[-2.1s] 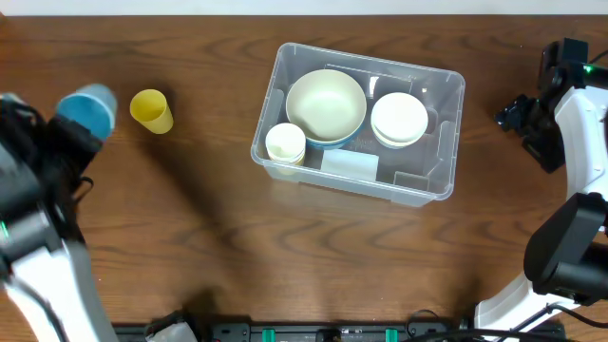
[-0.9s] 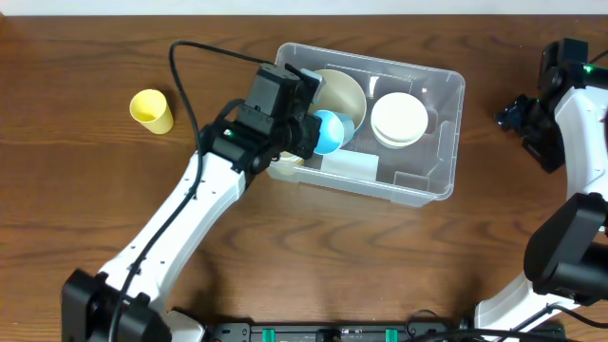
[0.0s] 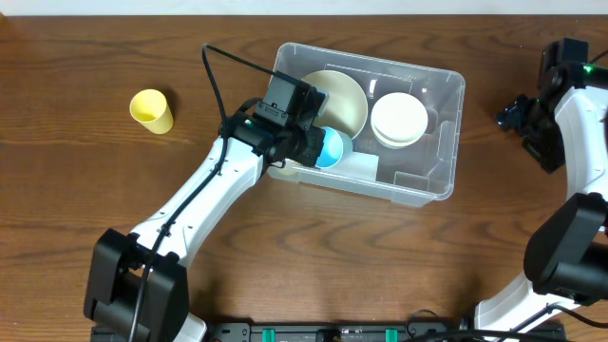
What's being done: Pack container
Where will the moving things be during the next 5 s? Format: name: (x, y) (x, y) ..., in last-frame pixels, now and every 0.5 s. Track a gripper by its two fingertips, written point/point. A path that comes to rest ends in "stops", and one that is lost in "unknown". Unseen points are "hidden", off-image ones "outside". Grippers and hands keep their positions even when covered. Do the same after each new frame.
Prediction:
yellow plastic cup: (152, 111) (152, 111) (152, 111) (152, 111) (152, 111) (152, 113) (152, 118) (149, 113) (133, 70) (295, 119) (335, 137)
robot's left gripper: (313, 142)/(314, 143) (310, 144)/(311, 144) (305, 145)/(313, 148) (303, 139)/(318, 145) (178, 67)/(218, 60) (115, 114)/(142, 94) (126, 140)/(149, 119) (145, 138)/(146, 137) (129, 73)/(130, 72) (289, 105)/(290, 106) (324, 129)/(325, 130)

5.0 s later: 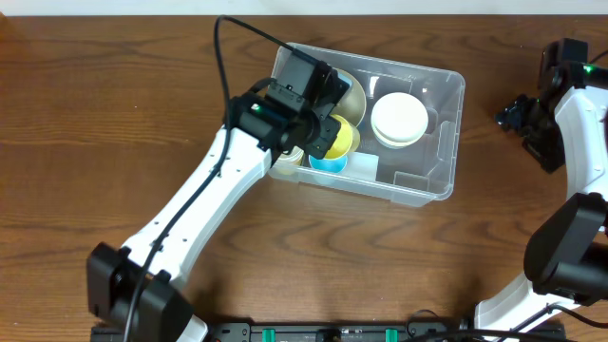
yellow plastic cup: (335, 137) (326, 137) (322, 139) (325, 146) (328, 152) stops
robot's left gripper: (324, 129)/(325, 130) (315, 131)/(316, 132) (306, 134)/(307, 134) (304, 136)/(308, 138) (293, 125)/(323, 142) (164, 112)/(229, 121) (170, 183)/(224, 184) (179, 216)/(229, 213) (187, 185)/(237, 192) (171, 190)/(220, 192) (162, 194)/(211, 193)

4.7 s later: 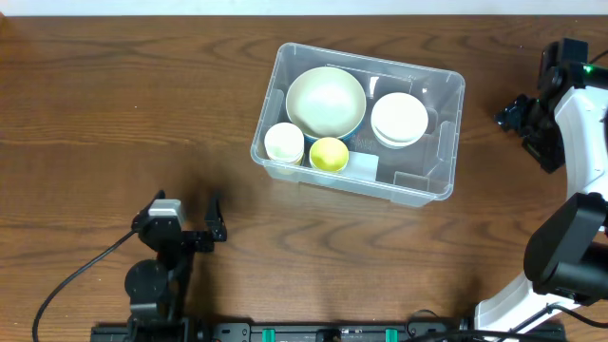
robot's right gripper: (508, 130)/(543, 165) (508, 130)/(543, 165) (508, 130)/(543, 165) (508, 130)/(543, 165) (508, 129)/(543, 164) (491, 128)/(533, 166) (489, 203)/(533, 241) (484, 126)/(536, 132) (440, 175)/(495, 163) (444, 186)/(498, 182) (449, 189)/(502, 190)

